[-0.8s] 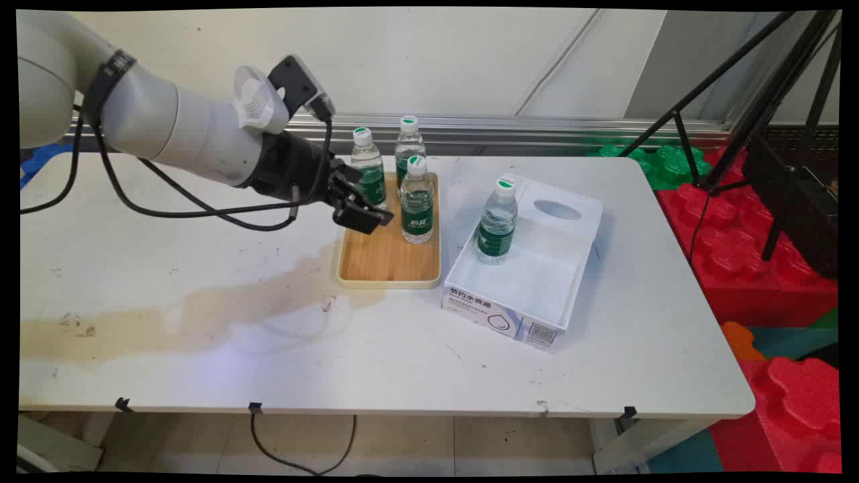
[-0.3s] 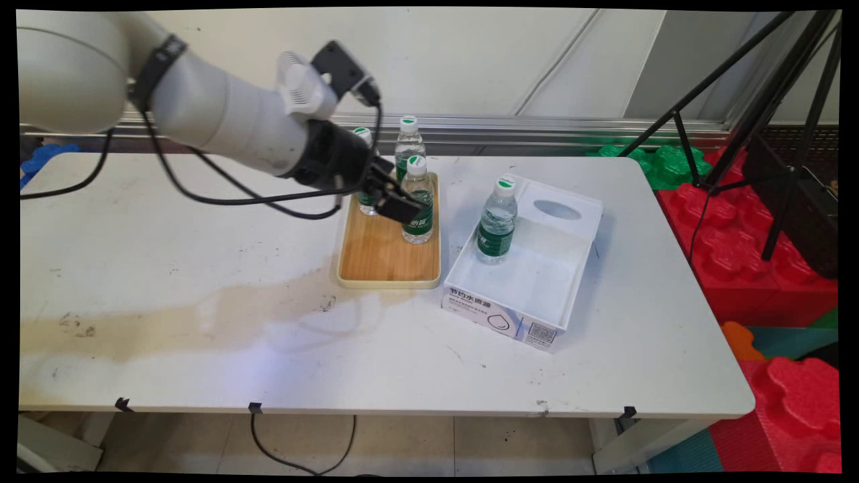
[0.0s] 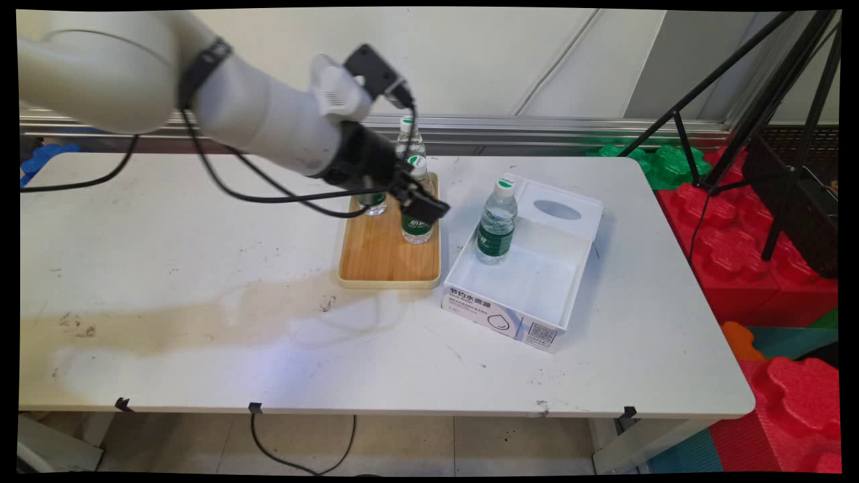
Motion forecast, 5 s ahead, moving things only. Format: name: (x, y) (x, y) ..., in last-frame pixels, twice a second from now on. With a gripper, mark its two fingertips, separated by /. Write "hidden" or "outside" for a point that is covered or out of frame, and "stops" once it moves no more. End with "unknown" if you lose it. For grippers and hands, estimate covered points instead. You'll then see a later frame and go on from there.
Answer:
water bottle with green label: (497, 223) (497, 223) (497, 223) (497, 223) (498, 220) (502, 199) (503, 177) (473, 159) (412, 176) (379, 186) (358, 197)
black robot gripper: (439, 217)/(447, 207) (483, 225)/(487, 209) (513, 232)/(511, 212) (515, 231)/(514, 212) (517, 227)/(516, 209) (518, 207)/(518, 191) (517, 186)/(519, 171) (483, 173)/(491, 158) (417, 188)/(429, 175) (381, 197)/(395, 184) (360, 207)/(373, 194)

